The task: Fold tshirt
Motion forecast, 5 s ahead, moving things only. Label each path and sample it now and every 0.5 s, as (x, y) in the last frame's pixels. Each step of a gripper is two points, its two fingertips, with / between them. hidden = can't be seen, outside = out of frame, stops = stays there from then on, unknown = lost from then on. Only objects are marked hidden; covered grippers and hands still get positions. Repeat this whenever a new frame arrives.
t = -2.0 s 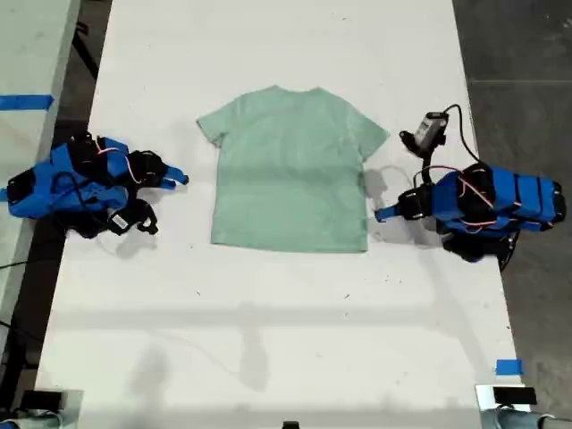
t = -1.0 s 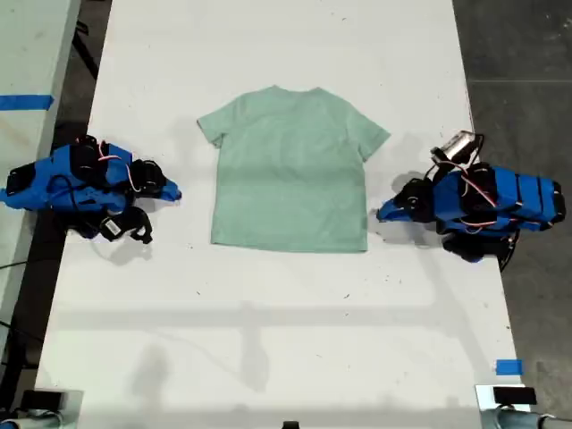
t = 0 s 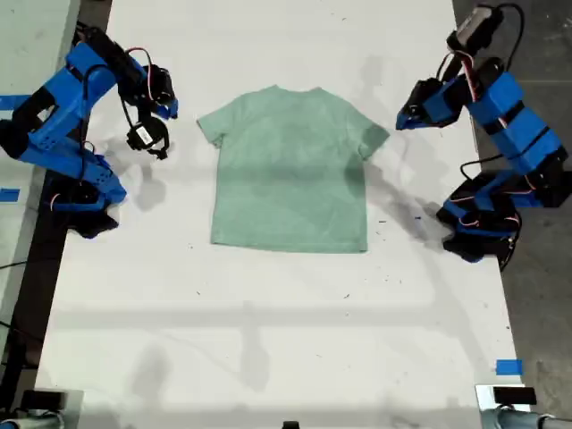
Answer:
left gripper: (175, 116)/(168, 118) (183, 97)/(176, 100) (183, 97)/(176, 101) (184, 99)/(177, 103) (185, 100)/(178, 104) (186, 101)/(179, 104) (186, 104)/(179, 107) (185, 107)/(179, 109) (184, 109)/(179, 112) (210, 110)/(180, 113) (238, 99)/(200, 112)
right gripper: (397, 126)/(402, 128) (395, 108)/(406, 110) (376, 114)/(410, 127) (369, 129)/(401, 140) (375, 139)/(397, 145) (389, 144)/(396, 144) (345, 125)/(349, 127) (303, 139)/(307, 140) (276, 133)/(306, 137) (328, 140)/(351, 142) (341, 145)/(361, 147)

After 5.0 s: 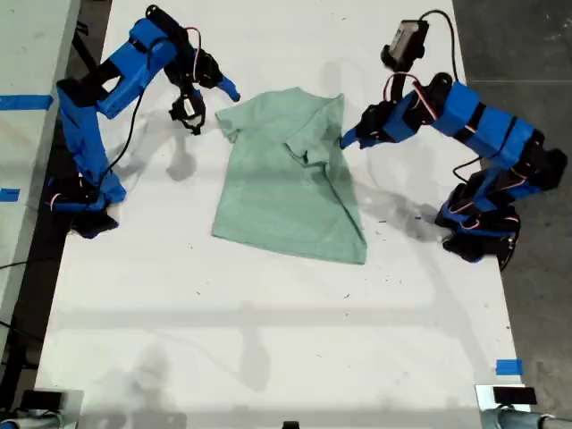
left gripper: (238, 99)/(200, 112) (242, 122)/(215, 123) (228, 121)/(217, 123) (235, 111)/(231, 113) (273, 116)/(267, 118) (310, 133)/(280, 132) (261, 125)/(247, 123) (226, 157)/(216, 156) (199, 182)/(193, 181) stops
right gripper: (341, 145)/(361, 147) (352, 149)/(370, 152) (358, 154)/(375, 157) (360, 157)/(377, 160) (361, 160)/(378, 163) (365, 166)/(382, 170) (366, 167)/(382, 171) (358, 192)/(379, 192) (349, 219)/(375, 215) (358, 231)/(370, 228) (354, 225)/(360, 224)

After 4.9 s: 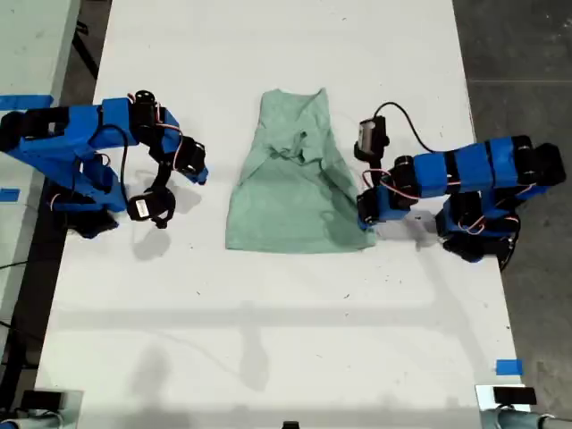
mint green t-shirt: (298, 179) (289, 177) (284, 175) (283, 175) (283, 175) (282, 175) (267, 175) (271, 174) (267, 174) stops
left gripper: (203, 183)/(197, 182) (204, 186)/(197, 185) (203, 188)/(197, 186) (208, 189)/(199, 187) (219, 195)/(208, 192) (232, 202)/(219, 199) (216, 194)/(209, 194) (258, 191)/(253, 191) (266, 198)/(247, 194) (229, 180)/(199, 178) (186, 188)/(157, 190)
right gripper: (363, 227)/(368, 226) (320, 217)/(326, 217) (284, 212)/(312, 213) (318, 208)/(349, 209) (333, 207)/(362, 209) (340, 208)/(366, 210) (341, 209)/(367, 211) (342, 211)/(367, 213) (342, 212)/(367, 214) (351, 213)/(377, 216) (366, 218)/(391, 221)

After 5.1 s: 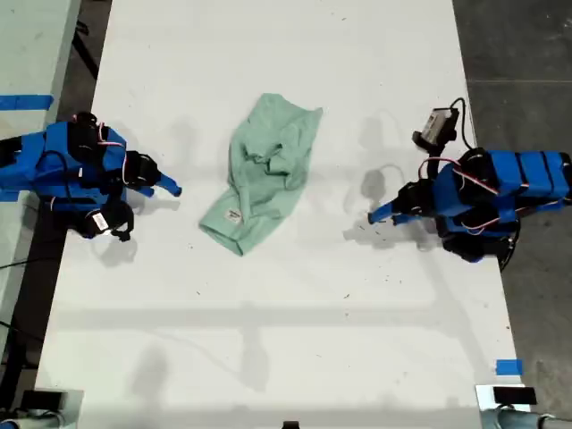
mint green t-shirt: (265, 174) (265, 174) (265, 174) (265, 174) (265, 173) (269, 172) (276, 215) (283, 211) (288, 196) (289, 190) (290, 190)
left gripper: (179, 192)/(150, 195) (181, 191)/(156, 194) (204, 203)/(178, 200) (231, 221)/(208, 216) (240, 222)/(222, 221) (241, 220)/(236, 220) (257, 265)/(252, 264) (264, 238)/(259, 238) (270, 175)/(265, 176) (275, 154)/(262, 153) (245, 147)/(232, 146)
right gripper: (369, 219)/(393, 223) (368, 219)/(393, 223) (310, 229)/(339, 226) (256, 234)/(285, 229) (244, 226)/(270, 223) (267, 225)/(272, 225) (285, 267)/(290, 266) (290, 249)/(295, 247) (308, 191)/(314, 190) (304, 179)/(322, 178) (331, 176)/(357, 176)

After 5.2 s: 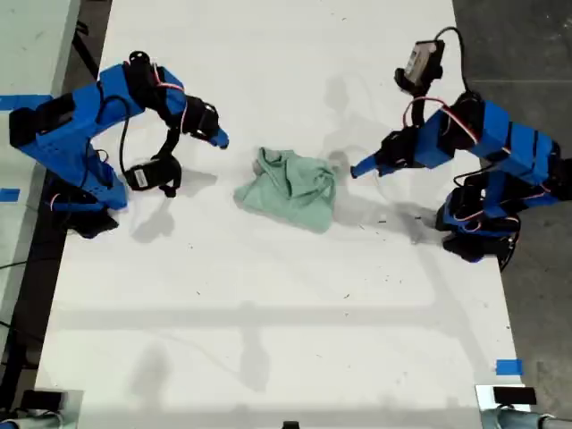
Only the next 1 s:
left gripper: (224, 146)/(214, 145) (184, 186)/(177, 189) (184, 195)/(177, 198)
right gripper: (352, 173)/(379, 174) (380, 214)/(386, 218) (372, 220)/(378, 223)

